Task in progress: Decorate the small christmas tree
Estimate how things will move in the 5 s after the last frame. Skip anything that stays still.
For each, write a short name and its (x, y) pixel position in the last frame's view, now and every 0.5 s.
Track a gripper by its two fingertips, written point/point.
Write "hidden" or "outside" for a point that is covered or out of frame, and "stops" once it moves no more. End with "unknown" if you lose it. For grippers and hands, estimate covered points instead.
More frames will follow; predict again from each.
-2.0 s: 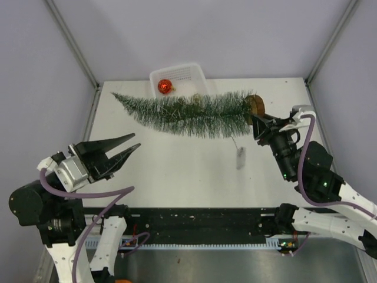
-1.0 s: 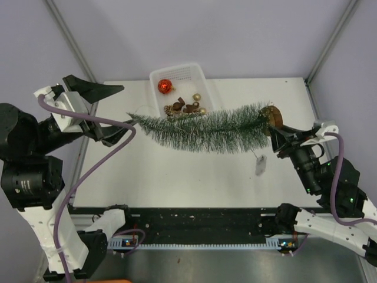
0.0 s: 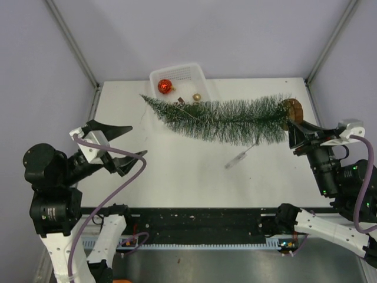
small green Christmas tree: (230, 120) (227, 121) (227, 121) (225, 123) (224, 153) (223, 137) (213, 122) (204, 107) (195, 131) (203, 148) (214, 151)
clear battery box of string lights: (236, 160) (272, 160) (236, 160) (245, 163) (258, 179) (243, 169) (244, 160) (247, 151) (231, 161) (230, 177) (242, 178)
robot's left gripper: (133, 128)/(146, 149) (136, 121)/(146, 140) (142, 126)/(142, 126) (134, 117)/(134, 117) (128, 89)/(128, 89) (137, 121)/(137, 121) (137, 139)/(137, 139) (137, 142)/(137, 142) (134, 147)/(134, 147) (139, 123)/(139, 123) (147, 135)/(147, 135)
robot's right gripper: (290, 118)/(296, 117) (287, 118)/(293, 117) (287, 118)/(293, 117) (285, 119)/(291, 118) (281, 132)/(286, 129) (283, 118)/(287, 118) (266, 114)/(271, 114) (266, 115)/(271, 115) (252, 119)/(257, 118) (260, 132)/(265, 129) (273, 133)/(277, 131)

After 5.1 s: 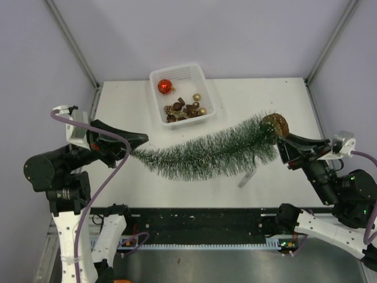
small green Christmas tree: (217, 150) (215, 132) (192, 136) (180, 142) (176, 131) (181, 118) (186, 114) (168, 120) (167, 122) (162, 128) (164, 144)
clear battery box of string lights: (247, 177) (249, 166) (228, 173) (203, 174) (206, 168) (202, 155) (204, 169) (181, 175) (184, 177) (184, 180) (184, 189)
robot's left gripper: (147, 136)/(147, 136) (146, 147)/(146, 147) (139, 130)/(139, 130) (127, 120)/(145, 137) (124, 129)/(145, 154) (137, 139)/(153, 159) (144, 110)/(154, 126) (151, 115)/(157, 141) (149, 112)/(159, 132) (156, 126)/(159, 134) (160, 148)/(160, 148)
robot's right gripper: (276, 133)/(281, 131) (277, 124)/(281, 123) (252, 128)/(257, 127) (225, 143)/(228, 143) (217, 145)/(220, 145) (210, 135)/(212, 137) (205, 141)/(206, 143) (193, 148)/(193, 150) (189, 152)/(189, 154) (185, 157)/(186, 159) (185, 165)/(186, 166)

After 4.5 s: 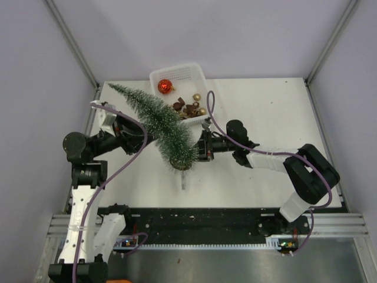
small green Christmas tree: (162, 129) (164, 145) (164, 156) (164, 157) (164, 159) (163, 155) (164, 151) (165, 153) stops
clear battery box of string lights: (184, 180) (184, 190) (184, 200) (184, 205) (184, 205) (184, 203) (183, 194) (184, 197) stops
white plastic basket: (182, 96) (182, 96) (182, 96) (182, 96) (182, 96) (184, 96) (215, 115) (233, 125) stops
dark brown bauble: (177, 106) (177, 106) (177, 106) (177, 106) (177, 106) (180, 107) (207, 120) (223, 131) hidden hidden hidden
brown ribbon with gold beads: (185, 111) (185, 111) (185, 111) (185, 111) (185, 111) (188, 111) (213, 131) (229, 142) stops
small gold bauble: (197, 97) (197, 97) (197, 97) (197, 97) (197, 97) (199, 97) (230, 116) (247, 127) hidden hidden hidden
robot's left gripper: (157, 128)/(159, 134) (160, 149)/(160, 149) (159, 165)/(159, 165) (159, 162)/(159, 162) (159, 165)/(159, 165) (159, 161)/(159, 161) (161, 156)/(161, 156) (162, 159)/(162, 159) stops
robot's right gripper: (185, 157)/(186, 159) (185, 165)/(186, 167) (197, 159)/(202, 164) (214, 107)/(223, 111) (211, 103)/(221, 106) (215, 109)/(218, 109) (245, 134)/(249, 135) (249, 109)/(259, 111) (221, 133)/(231, 134) (219, 131)/(228, 133) (220, 129)/(229, 131)

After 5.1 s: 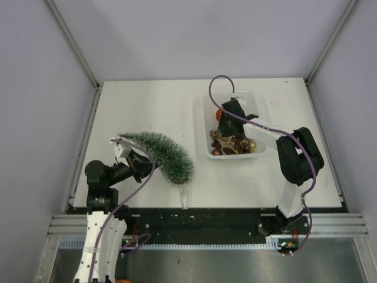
dark brown bauble: hidden (222, 127) (221, 128) hidden (226, 120) (224, 121) (218, 116) (210, 99) (181, 104) (154, 112) (148, 117)
brown ribbon with gold beads: (230, 143) (230, 143) (230, 143) (230, 143) (232, 142) (226, 142) (217, 140) (211, 128) (191, 135) (175, 145) (176, 149)
robot's right gripper: (220, 129)/(229, 131) (224, 128)/(226, 129) (221, 119)/(230, 120) (219, 126)/(227, 128) (222, 123)/(231, 125) (215, 123)/(223, 124) (221, 125)/(229, 125) (208, 101)/(215, 100) (176, 112)/(178, 107) (149, 120)/(151, 117) (146, 123)/(149, 120)

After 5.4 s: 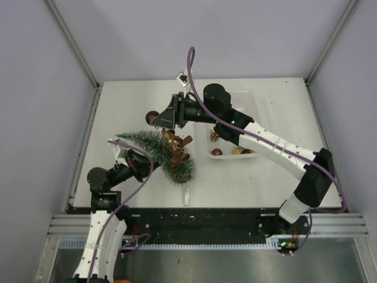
dark brown bauble: (153, 118) (166, 103) (158, 109) (149, 119) (157, 126) (159, 128) stops
brown ribbon with gold beads: (176, 149) (178, 137) (169, 149) (166, 155) (172, 155) stops
robot's right gripper: (151, 123)/(155, 120) (167, 105)/(169, 98) (159, 118)/(159, 110) (147, 123)/(152, 118) (155, 134)/(162, 130) (159, 127)/(173, 122) (216, 101)/(236, 105) (237, 124)/(254, 130) (245, 126)/(258, 131) (247, 121)/(257, 126) (248, 122)/(253, 125)

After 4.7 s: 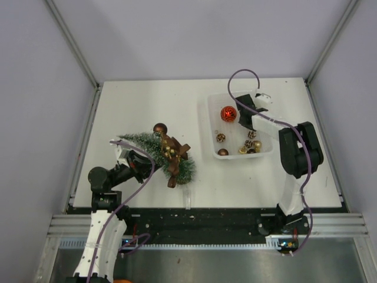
small gold bauble: hidden hidden (225, 115) (213, 141) (203, 158) (197, 158) (195, 155) (194, 155) (194, 158) (193, 165) (192, 164)
robot's right gripper: (248, 122)/(254, 125) (246, 121)/(251, 124) (226, 114)/(231, 115) (207, 148)/(209, 146) (201, 159)/(203, 157) (197, 155)/(199, 153) (195, 154)/(197, 152) (194, 152)/(197, 150) (189, 159)/(191, 157) (193, 164)/(196, 162) (190, 160)/(193, 158)

